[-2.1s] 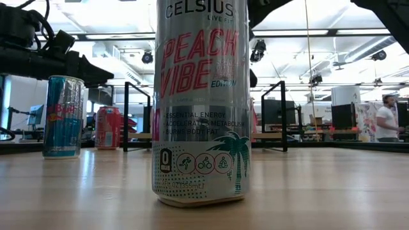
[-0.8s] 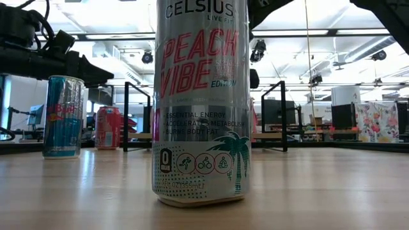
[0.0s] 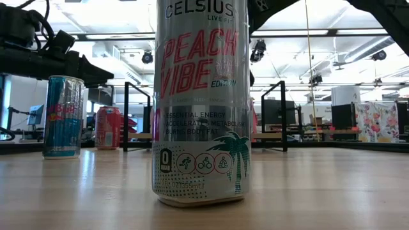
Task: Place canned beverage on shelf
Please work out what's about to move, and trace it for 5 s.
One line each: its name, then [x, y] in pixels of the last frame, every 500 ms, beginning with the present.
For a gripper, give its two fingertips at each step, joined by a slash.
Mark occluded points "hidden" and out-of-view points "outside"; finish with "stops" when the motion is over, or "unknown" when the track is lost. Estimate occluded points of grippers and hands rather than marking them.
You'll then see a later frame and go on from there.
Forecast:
robot's right gripper: [203, 98]/[223, 98] [203, 101]/[222, 102] [202, 100]/[220, 100] [199, 107]/[217, 107] [200, 109]/[218, 108] [203, 107]/[222, 105] [202, 106]/[222, 104] [200, 106]/[222, 105] [200, 105]/[225, 105] [219, 100]/[248, 104] [287, 71]/[332, 69]

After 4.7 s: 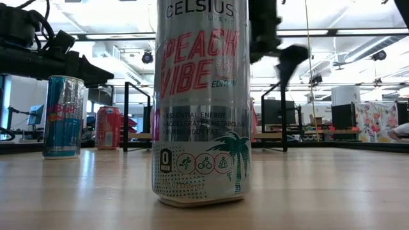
robot's right gripper: [246, 94]/[281, 97] [293, 53]/[346, 54] [361, 35]/outside outside outside outside outside outside outside outside [324, 71]/[352, 74]

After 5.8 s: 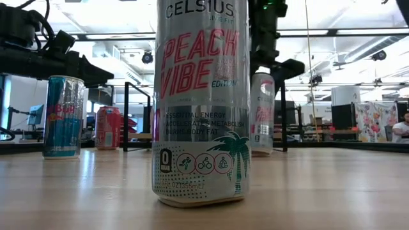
silver Celsius Peach Vibe can: [261, 114] [252, 116] [251, 116] [252, 116] [254, 116] stops
robot's right gripper: [244, 101]/[265, 106] [235, 104]/[254, 106] [229, 111]/[253, 111] [230, 106]/[252, 106] [236, 81]/[268, 81] [245, 74]/[287, 76] [243, 76]/[284, 79] [245, 93]/[283, 95] [239, 95]/[274, 99] [237, 100]/[271, 104] [237, 100]/[268, 105]

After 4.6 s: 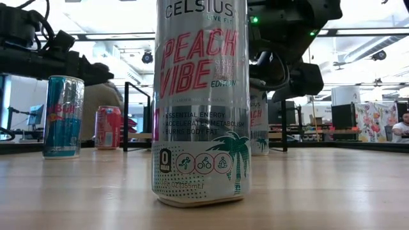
robot's right gripper: [237, 100]/[270, 104] [238, 100]/[267, 105] [239, 101]/[262, 105] [231, 94]/[254, 98] [215, 73]/[237, 76] [193, 66]/[213, 69] [185, 73]/[203, 77] [175, 80]/[193, 84] [175, 83]/[191, 87] [173, 86]/[189, 90] [169, 93]/[185, 98]

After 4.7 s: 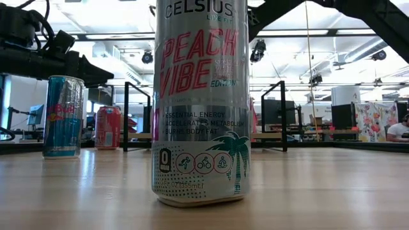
robot's right gripper: [171, 92]/[187, 97] [169, 92]/[186, 97] [167, 89]/[188, 93] [170, 81]/[194, 84] [170, 94]/[194, 98] [170, 98]/[194, 102] [169, 95]/[193, 100] [166, 73]/[192, 78] [190, 46]/[218, 58] [203, 54]/[235, 68] [191, 69]/[223, 83]

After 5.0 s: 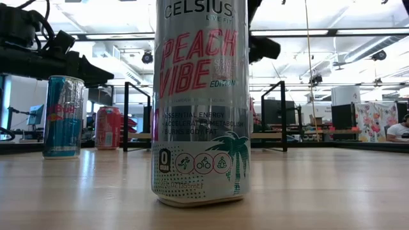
robot's right gripper: [191, 69]/[223, 83] [181, 79]/[214, 94] [184, 78]/[216, 93] [183, 71]/[216, 86] [177, 69]/[209, 86] [177, 82]/[208, 98] [172, 88]/[202, 105] [176, 90]/[198, 101] [157, 71]/[177, 84] [141, 86]/[159, 97] [124, 88]/[141, 96]

